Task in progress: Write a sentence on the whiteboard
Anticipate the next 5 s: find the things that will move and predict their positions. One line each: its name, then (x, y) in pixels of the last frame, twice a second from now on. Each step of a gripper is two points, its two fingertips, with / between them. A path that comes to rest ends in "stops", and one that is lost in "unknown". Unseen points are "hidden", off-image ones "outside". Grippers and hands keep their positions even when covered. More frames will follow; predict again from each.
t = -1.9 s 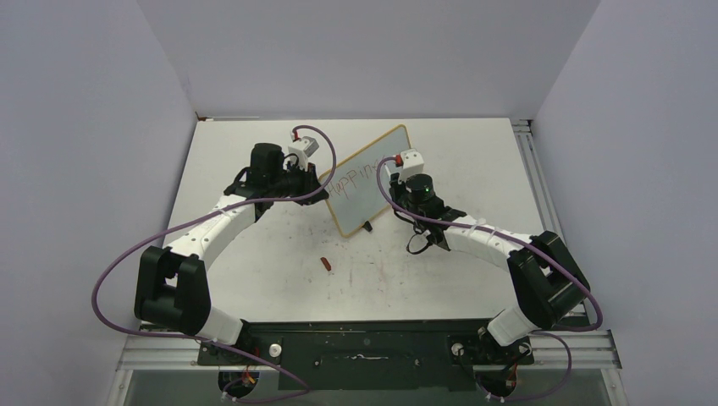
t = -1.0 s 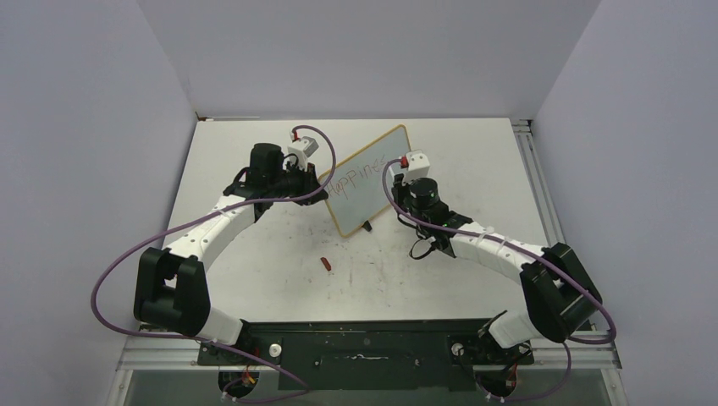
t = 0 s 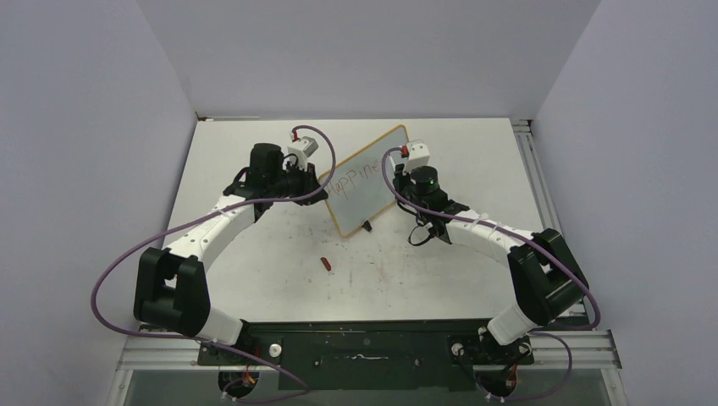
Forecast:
white marker pen: (397, 169) (397, 170) (396, 171) (396, 172) (396, 173) (396, 174) (394, 175) (393, 176) (391, 184) (388, 195) (382, 209)
robot's right gripper: (395, 180)/(400, 179) (394, 178)/(399, 176) (393, 182)/(398, 180) (393, 183)/(398, 182) (394, 186)/(399, 185) (394, 186)/(399, 185) (392, 188)/(397, 187) (391, 190)/(395, 188) (391, 191)/(396, 190) (399, 188)/(404, 186) (382, 224)/(386, 221)

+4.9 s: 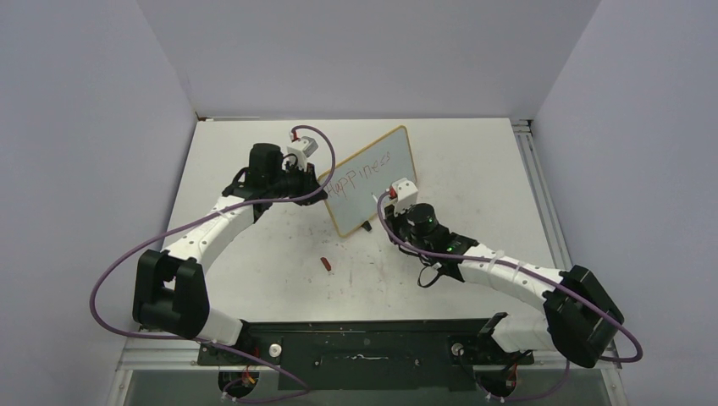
white marker pen: (384, 207) (367, 222) (356, 231) stops
robot's right gripper: (384, 221)/(388, 218) (366, 242)/(369, 239) (358, 240)/(361, 237) (356, 238)/(360, 235) (354, 243)/(358, 240) (357, 242)/(361, 239) (357, 239)/(361, 235) (358, 240)/(361, 237) (360, 251)/(364, 248) (358, 253)/(362, 249) (358, 245)/(363, 242)

